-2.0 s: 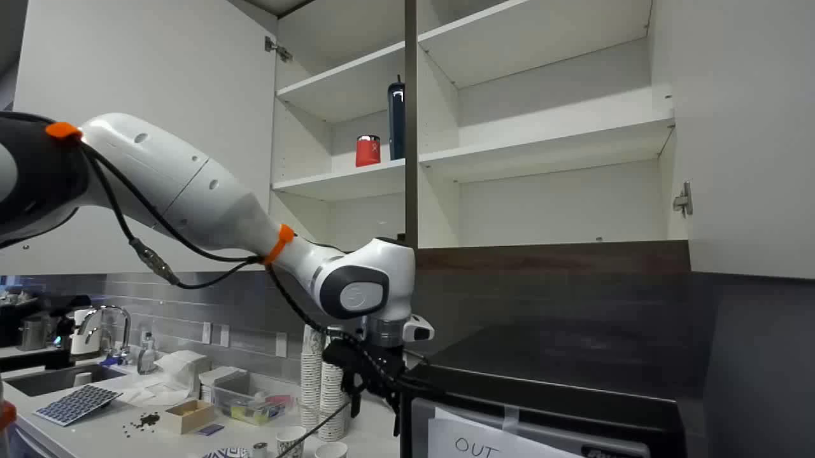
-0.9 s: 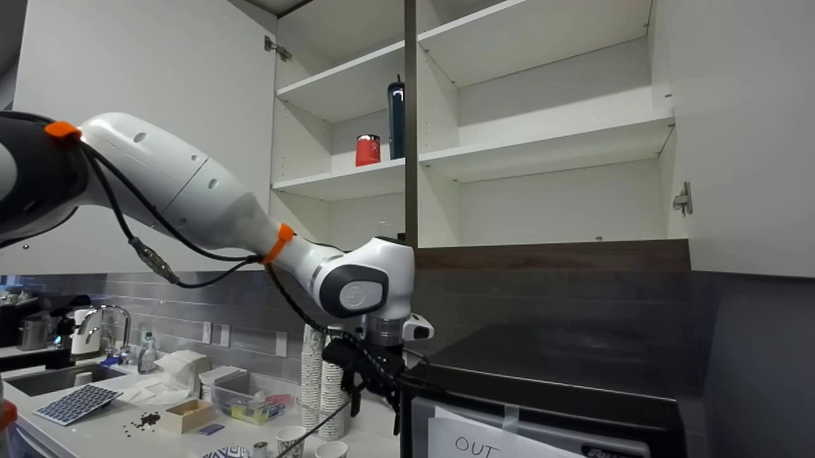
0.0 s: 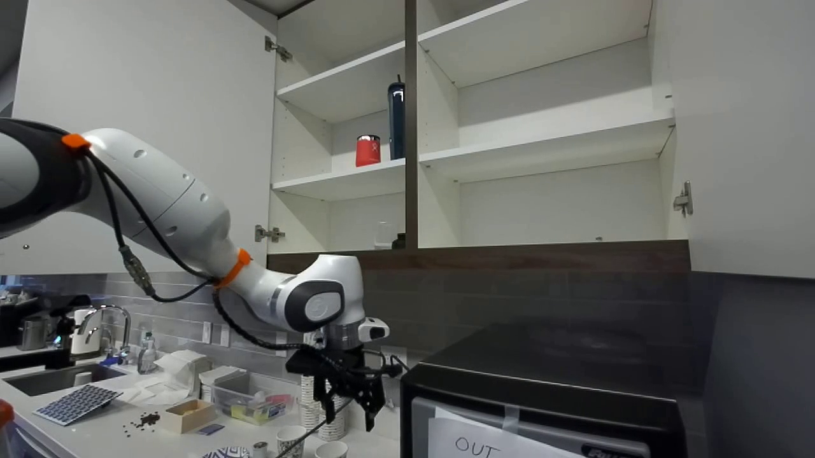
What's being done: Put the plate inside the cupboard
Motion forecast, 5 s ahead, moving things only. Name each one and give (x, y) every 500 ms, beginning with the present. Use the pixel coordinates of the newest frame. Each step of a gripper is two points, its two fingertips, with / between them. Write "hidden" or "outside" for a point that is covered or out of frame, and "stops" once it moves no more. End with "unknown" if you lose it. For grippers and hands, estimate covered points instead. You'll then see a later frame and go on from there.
gripper: (371, 427)/(334, 421) outside/(306, 454) outside outside outside outside outside outside outside outside outside

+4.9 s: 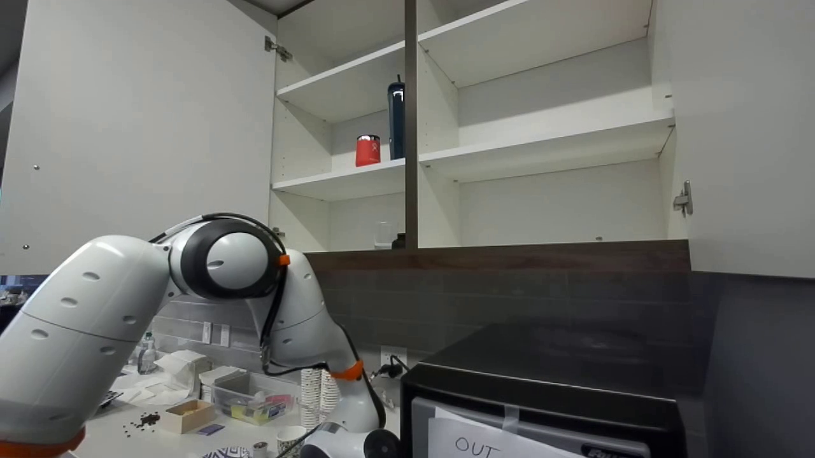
white plate: hidden hidden hidden hidden (301, 455) (278, 406) (271, 395) (266, 368) (264, 320) (267, 279) (283, 251)
gripper: outside outside outside outside (324, 457)/(323, 455) (288, 413)/(287, 411) (287, 413)/(286, 412) (280, 385)/(279, 383) (280, 333)/(279, 332) (275, 287)/(275, 286) (289, 252)/(288, 251)

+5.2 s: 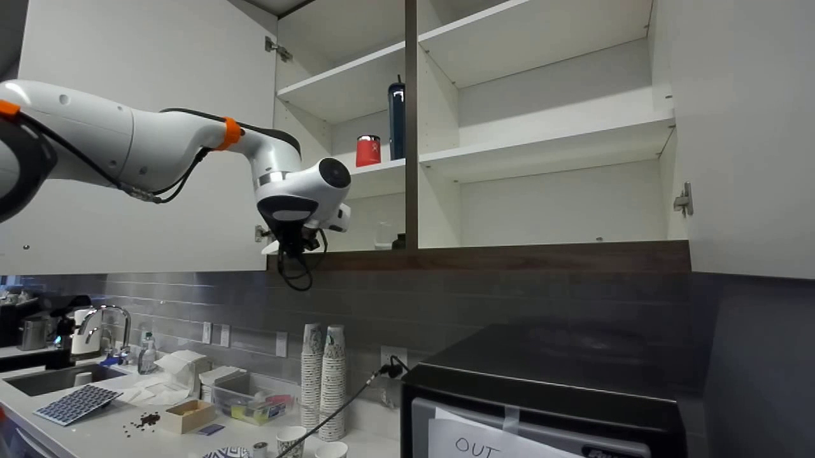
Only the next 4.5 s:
white plate: (294, 243) (315, 234) (327, 235) (335, 243) stops
gripper: (294, 244)/(294, 243) (307, 236)/(306, 235) (319, 238)/(319, 237) (323, 245)/(319, 234) (324, 246)/(314, 223) (328, 249)/(309, 231) (326, 265)/(297, 254) (329, 291)/(292, 289) (325, 329)/(285, 327) (318, 350)/(277, 346)

